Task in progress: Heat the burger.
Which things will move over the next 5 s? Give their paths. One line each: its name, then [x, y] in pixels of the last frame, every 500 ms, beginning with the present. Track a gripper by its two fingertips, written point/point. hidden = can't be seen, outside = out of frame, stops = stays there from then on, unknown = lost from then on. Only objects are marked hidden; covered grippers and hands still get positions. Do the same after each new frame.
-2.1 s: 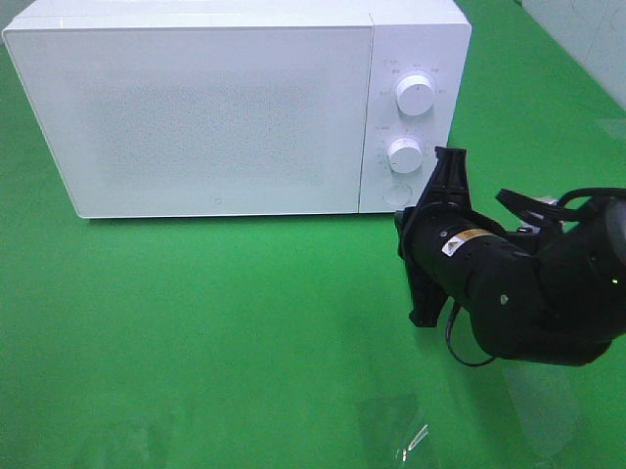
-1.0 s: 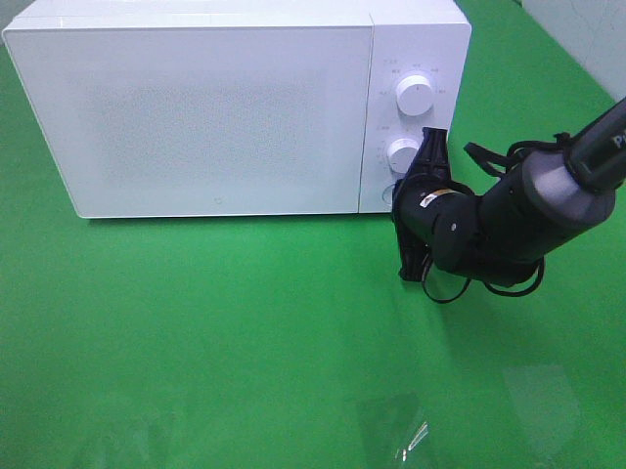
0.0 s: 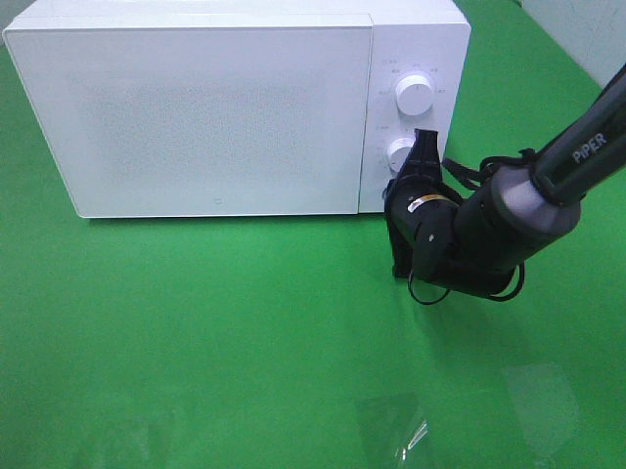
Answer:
white microwave door: [198, 121] [170, 180] [131, 200] [100, 217] stops
right gripper: [392, 190]/[392, 196] [389, 191]/[389, 198] [393, 191]/[393, 198] [392, 186]/[392, 193] [376, 173]/[376, 181] [374, 196]/[375, 202] [395, 229]/[399, 235] [424, 259]/[428, 265] [449, 238]/[451, 251] [456, 202]/[459, 237] [439, 175]/[443, 222]

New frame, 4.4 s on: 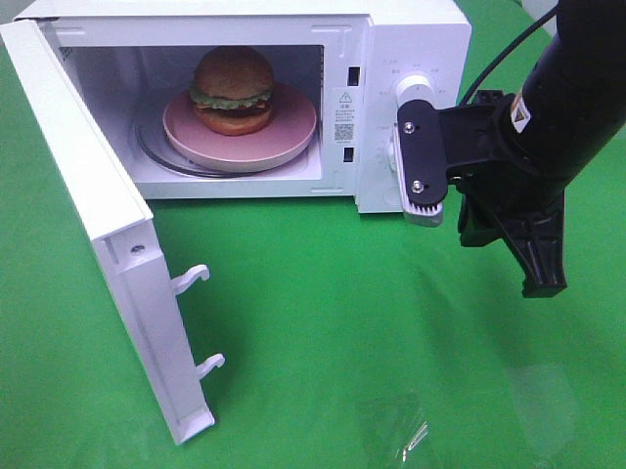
right gripper: [460, 207]/[463, 239] [443, 181]/[446, 225] [426, 154]/[430, 211] [408, 145]/[413, 208] [369, 140]/[374, 201] [323, 134]/[329, 196] [291, 127]/[296, 186] [271, 122]/[275, 179] [256, 127]/[259, 183] [244, 132]/[246, 184] [241, 140]/[243, 176]

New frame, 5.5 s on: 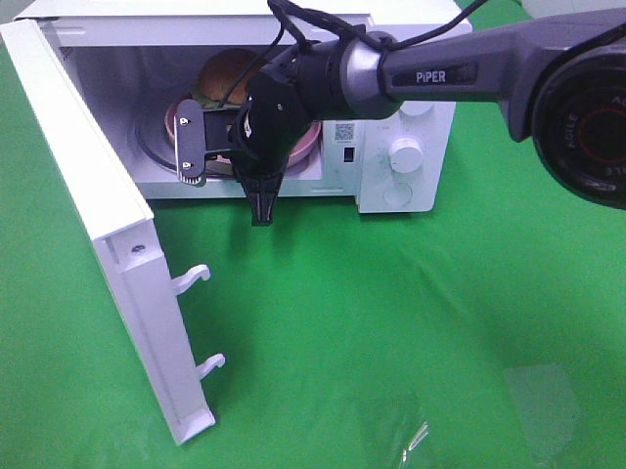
pink plate: [243, 128] [240, 142] [234, 143] [235, 153] [252, 170] [293, 183] [354, 212] [418, 242] [514, 233] [598, 215] [624, 203]
burger with lettuce: [236, 94] [225, 107] [216, 106] [213, 118] [227, 134] [268, 142] [329, 166] [390, 191] [493, 171] [585, 158] [624, 156]
right gripper: [242, 149]/[243, 164] [257, 159]/[259, 172] [264, 159]/[266, 172] [276, 167]/[278, 180] [301, 183]/[303, 195] [350, 196]/[352, 210] [426, 234]/[427, 249] [505, 274]/[505, 289] [601, 259]/[601, 275] [624, 239]/[624, 254] [624, 246]/[624, 260]

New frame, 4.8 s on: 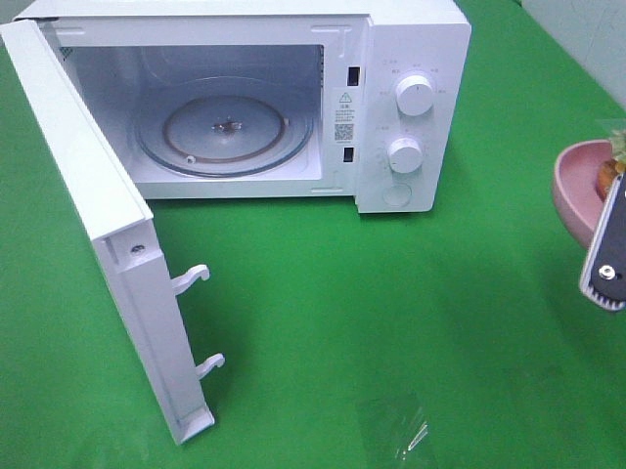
pink plate: [624, 203] hidden hidden [624, 292] [621, 304] [600, 313] [593, 315] stops
burger with lettuce: [624, 156] hidden hidden [624, 263] [624, 277] [616, 282] stops
right gripper: [624, 234]/[624, 249] [624, 270]/[624, 283] [622, 285]/[622, 298] [568, 288]/[563, 300] [541, 294]/[537, 307] [542, 268]/[495, 303] [517, 205]/[464, 246] outside outside outside outside

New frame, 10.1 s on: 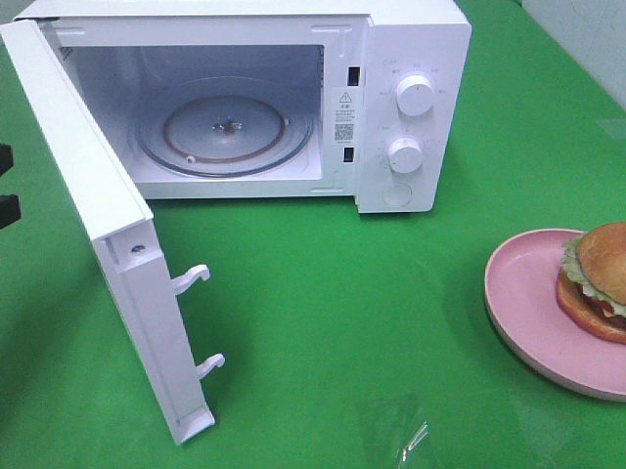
white microwave door: [100, 217] [161, 188] [185, 154] [198, 129] [198, 125] stops
left gripper: [11, 156]/[19, 207] [85, 153]/[93, 198] [123, 134]/[134, 174] [161, 118]/[177, 153] [206, 130]/[222, 164] [250, 141]/[267, 175] [226, 149]/[242, 175] [180, 189]/[187, 225] outside outside outside

